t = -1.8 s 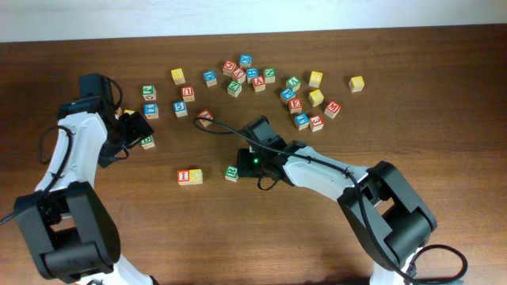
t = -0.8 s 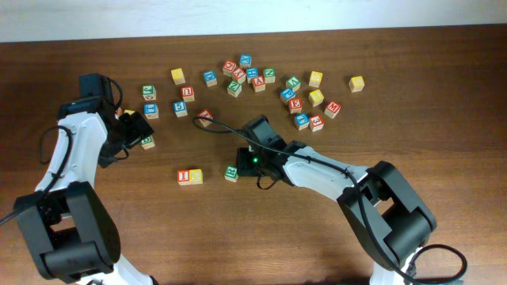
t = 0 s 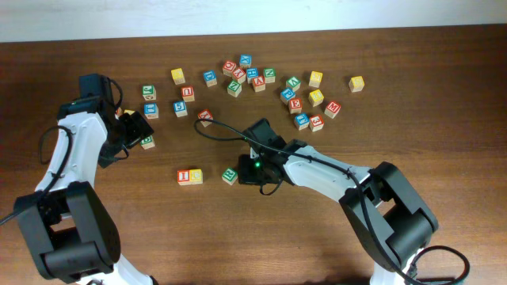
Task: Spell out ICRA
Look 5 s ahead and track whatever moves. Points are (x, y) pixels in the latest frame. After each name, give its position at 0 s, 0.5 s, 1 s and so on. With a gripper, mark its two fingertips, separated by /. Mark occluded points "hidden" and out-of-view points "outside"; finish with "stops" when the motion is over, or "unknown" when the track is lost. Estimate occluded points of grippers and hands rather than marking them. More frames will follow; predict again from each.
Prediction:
robot's right gripper: (241, 178)/(242, 178) (230, 193)/(230, 193) (232, 197)/(232, 197) (236, 190)/(236, 190) (236, 187)/(236, 187) (236, 187)/(236, 187) (232, 182)/(233, 182) (239, 186)/(239, 186) (252, 159)/(252, 159) (251, 158)/(251, 158) (240, 162)/(240, 162)

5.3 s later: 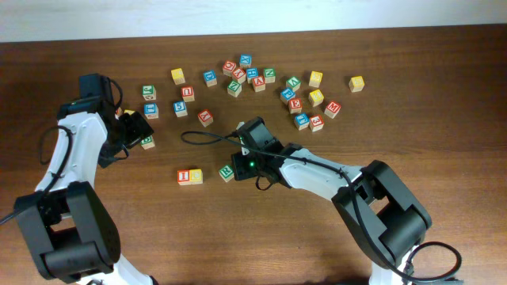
green R letter block: (227, 173) (225, 174) (223, 176) (223, 176) (222, 177) (221, 177) (221, 177) (221, 177) (218, 176) stops
robot's right gripper: (235, 165)/(235, 165) (231, 172)/(231, 172) (233, 176)/(233, 176) (233, 178)/(233, 178) (231, 180)/(231, 180) (233, 186)/(234, 186) (229, 195)/(229, 195) (227, 186)/(227, 186) (222, 188)/(222, 188) (219, 195)/(219, 195) (228, 180)/(228, 180)

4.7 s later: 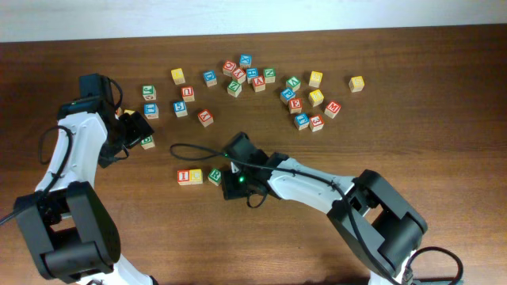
robot's right gripper: (227, 190)/(227, 190) (227, 178)/(227, 178) (227, 176)/(227, 176) (223, 178)/(223, 178) (220, 169)/(220, 169) (221, 174)/(221, 174) (219, 177)/(219, 177) (218, 178)/(218, 178) (216, 176)/(216, 176) (216, 176)/(216, 176) (243, 169)/(243, 169)

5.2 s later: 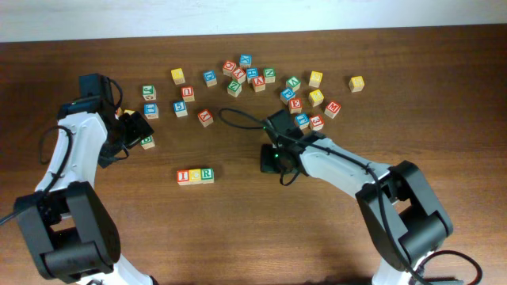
robot's right gripper: (269, 164)/(269, 164) (255, 159)/(288, 162) (255, 159)/(288, 161) (256, 158)/(289, 161) (272, 159)/(275, 159) (273, 159)/(274, 159) (262, 88)/(299, 86) (259, 91)/(298, 87) stops

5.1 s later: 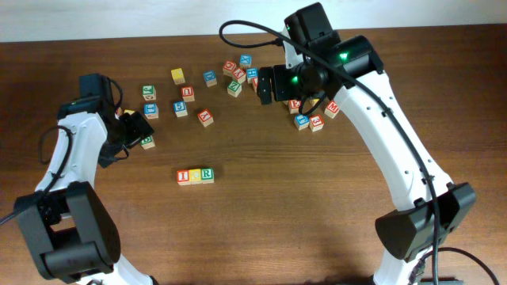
robot's right gripper: (259, 91)/(297, 88) (258, 91)/(297, 88) (258, 91)/(297, 88) (258, 91)/(297, 88) (258, 91)/(297, 88) (253, 79)/(292, 75) (273, 25)/(274, 25) (259, 62)/(269, 59) (253, 81)/(266, 76) (253, 90)/(267, 85) (249, 90)/(266, 84)

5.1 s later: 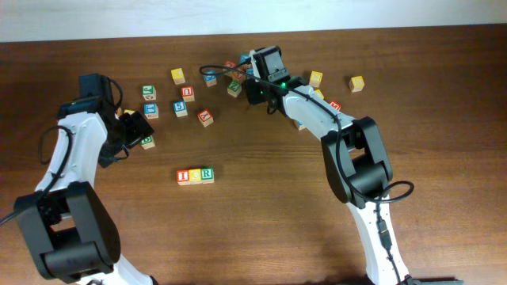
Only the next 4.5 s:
red A letter block: hidden hidden hidden (268, 127) (254, 161) hidden hidden (251, 167) (251, 167) (242, 169)
robot's right gripper: (248, 87)/(265, 81) (251, 83)/(259, 80) (259, 91)/(266, 88) (260, 121)/(268, 118) (241, 164)/(250, 161) (244, 173)/(254, 170) (237, 171)/(256, 166) (240, 145)/(274, 138) (272, 160)/(276, 160) (248, 174)/(252, 173)

